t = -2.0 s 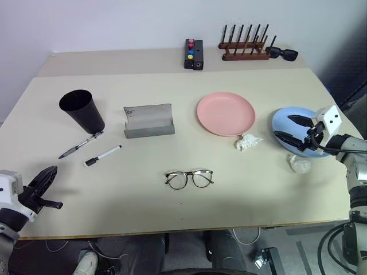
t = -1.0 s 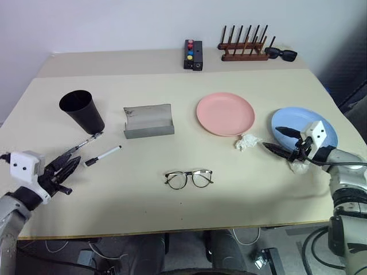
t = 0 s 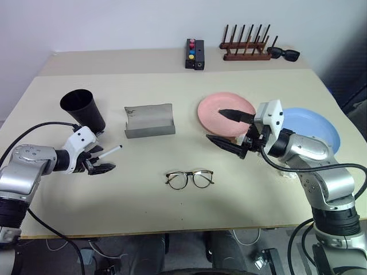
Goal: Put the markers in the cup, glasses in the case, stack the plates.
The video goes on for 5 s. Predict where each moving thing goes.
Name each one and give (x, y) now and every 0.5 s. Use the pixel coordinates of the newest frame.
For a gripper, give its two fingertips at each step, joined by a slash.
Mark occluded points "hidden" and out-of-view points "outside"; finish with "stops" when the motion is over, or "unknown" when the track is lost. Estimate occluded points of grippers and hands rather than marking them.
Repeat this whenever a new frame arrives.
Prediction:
white marker with black cap: (103, 156) (106, 155) (106, 126) (76, 72) (59, 66) (70, 72) hidden hidden (84, 115) stops
clear pen with black grip: (81, 145) (81, 145) (81, 145) (81, 145) (81, 145) (81, 145) (79, 146) (73, 148) (76, 147) (76, 147) (88, 162)
left gripper: (104, 149)/(116, 166) (109, 152)/(112, 155) (109, 122)/(112, 125) (75, 71)/(80, 72) (56, 63)/(62, 64) (64, 70)/(77, 70) (60, 75)/(85, 79) (60, 85)/(89, 97) (63, 137)/(82, 151) (80, 143)/(89, 150) (92, 156)/(95, 160)
right gripper: (218, 111)/(206, 135) (214, 116)/(203, 140) (213, 120)/(202, 143) (200, 110)/(189, 133) (187, 107)/(175, 130) (185, 108)/(173, 129) (185, 108)/(173, 129) stops

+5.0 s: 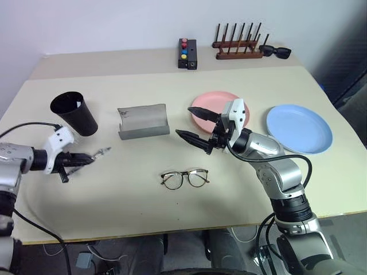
clear pen with black grip: (88, 162) (102, 72) (58, 62) (64, 81) (79, 108) hidden hidden hidden (84, 112) stops
gray glasses case: (144, 121) (144, 121) (144, 121) (144, 121) (144, 121) (144, 121) (144, 121) (149, 127) (157, 136) (163, 144) (164, 146)
left gripper: (92, 156)/(95, 160) (102, 70)/(106, 73) (55, 58)/(61, 58) (53, 72)/(64, 71) (49, 82)/(72, 84) (73, 70)/(99, 79) (118, 114)/(131, 132) (135, 134)/(142, 148) (148, 148)/(152, 154) (153, 155)/(157, 162) (159, 141)/(159, 159)
right gripper: (188, 108)/(175, 131) (186, 107)/(174, 129) (178, 96)/(164, 119) (176, 95)/(163, 118) (175, 95)/(162, 118) (179, 96)/(165, 119) (189, 113)/(179, 136) (200, 122)/(190, 145) (210, 127)/(201, 150) (212, 127)/(202, 150) (217, 131)/(207, 152)

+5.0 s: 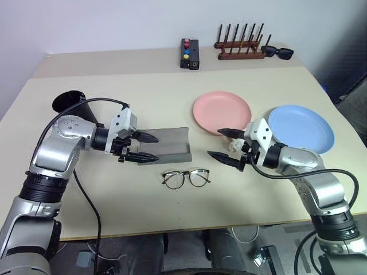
gray glasses case: (164, 146) (164, 146) (166, 146) (166, 146) (166, 146) (166, 146) (166, 147) (166, 151) (166, 151) (166, 155) (166, 156)
dark-framed eyeglasses: (185, 179) (186, 179) (189, 178) (189, 176) (189, 174) (166, 138) (164, 147) (164, 155) (164, 155) (164, 155) hidden
left gripper: (159, 141)/(159, 159) (187, 170)/(183, 188) (188, 172)/(185, 187) (189, 172)/(188, 181) (190, 171)/(191, 175) (169, 136)/(170, 140) (167, 142)/(168, 147) (169, 132)/(171, 147) (157, 116)/(157, 118) (163, 145)/(163, 147) (160, 146)/(160, 149)
right gripper: (217, 131)/(207, 152) (223, 135)/(212, 156) (226, 136)/(214, 157) (226, 136)/(214, 156) (225, 135)/(214, 156) (224, 136)/(213, 157) (220, 139)/(209, 160) (220, 139)/(209, 160) (220, 138)/(208, 159) (219, 138)/(208, 159) (221, 130)/(209, 151)

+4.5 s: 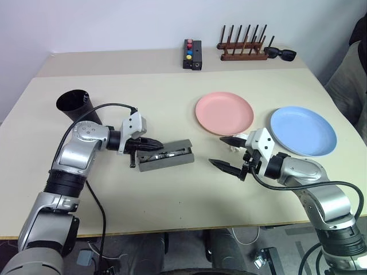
pink plate: (225, 114) (225, 114) (225, 114) (226, 114) (229, 111) (274, 80) (313, 123) (306, 128) stops
crumpled white tissue: (242, 143) hidden hidden hidden hidden (242, 143) (242, 143) (242, 143) (245, 142) (278, 120) (298, 119)
left gripper: (163, 145)/(163, 147) (160, 146)/(160, 149) (157, 148)/(157, 150) (160, 152)/(160, 154) (171, 159)/(171, 161) (175, 149)/(175, 151) (180, 150)/(180, 152) (177, 155)/(177, 157) (178, 152)/(178, 154) (179, 147)/(179, 149) (182, 144)/(182, 146)
right gripper: (219, 138)/(208, 159) (221, 130)/(209, 151) (223, 123)/(211, 143) (217, 121)/(208, 138) (221, 127)/(217, 132) (256, 105)/(252, 109) (294, 137)/(290, 143) (275, 122)/(261, 139) (241, 135)/(229, 147) (274, 117)/(270, 121) (296, 127)/(292, 131)

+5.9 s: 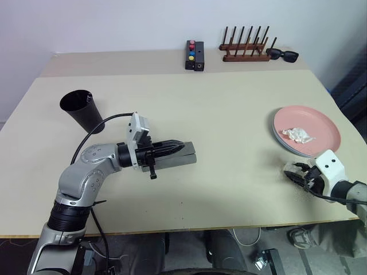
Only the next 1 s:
crumpled white tissue: (294, 170) (302, 132) (303, 128)
right gripper: (293, 164)/(283, 171) (299, 133)/(294, 135) (314, 121)/(294, 130)

